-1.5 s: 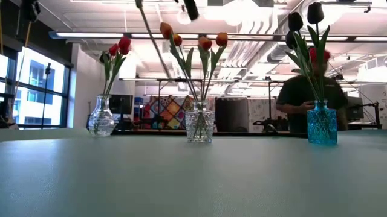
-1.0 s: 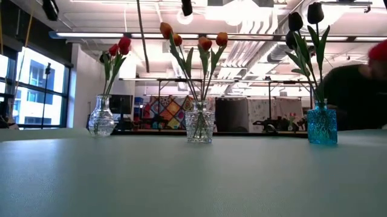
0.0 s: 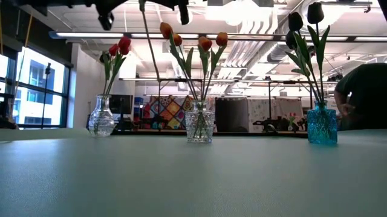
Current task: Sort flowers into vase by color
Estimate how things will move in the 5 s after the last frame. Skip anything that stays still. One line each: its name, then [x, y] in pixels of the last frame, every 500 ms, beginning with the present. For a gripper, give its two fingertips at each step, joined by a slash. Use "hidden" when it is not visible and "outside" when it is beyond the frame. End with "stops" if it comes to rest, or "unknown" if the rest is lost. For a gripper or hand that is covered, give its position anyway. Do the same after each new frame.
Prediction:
red tulip with green stem: [146, 25] [144, 29] [143, 32] [136, 36] [120, 40] [104, 41] [101, 45] [104, 48] [104, 53] [103, 62] [102, 72]
robot's left gripper: outside outside outside outside [122, 7]/[122, 7] [107, 11]/[107, 11] [104, 13]/[104, 13] [112, 18]/[112, 18] [112, 27]/[112, 27] [107, 42]/[111, 41] [101, 30]/[108, 27]
robot's right gripper: outside outside outside [143, 0]/[143, 0] [163, 19]/[169, 30] [168, 28]/[174, 37] [168, 27]/[173, 37] [172, 31]/[177, 41] [172, 31]/[177, 41] [174, 34]/[179, 43] [191, 9]/[196, 18]

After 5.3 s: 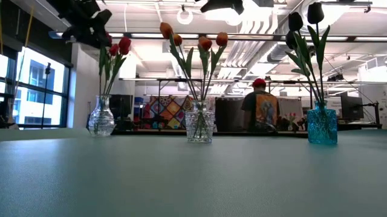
red tulip with green stem: [102, 78] [98, 69] [95, 70] [94, 75] stops
robot's left gripper: [104, 49]/[111, 47] [98, 39]/[107, 35] [105, 45]/[115, 41] outside outside outside outside [108, 29]/[108, 29] [111, 47]/[111, 47] [98, 44]/[98, 44] [92, 38]/[92, 38]
robot's right gripper: [197, 1]/[202, 11] outside/[207, 6] outside outside outside outside outside [317, 6]/[317, 6] [316, 16]/[316, 16] [315, 14]/[315, 14] [311, 15]/[311, 15]

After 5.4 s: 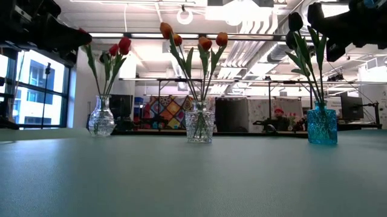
robot's left gripper: [91, 39]/[91, 39] [90, 39]/[90, 39] [92, 39]/[92, 39] [95, 46]/[95, 46] [98, 51]/[98, 51] [99, 54]/[99, 54] stops
robot's right gripper: [311, 25]/[311, 25] [309, 31]/[309, 31] [308, 41]/[308, 41] [313, 42]/[313, 42] [314, 47]/[314, 47] stops

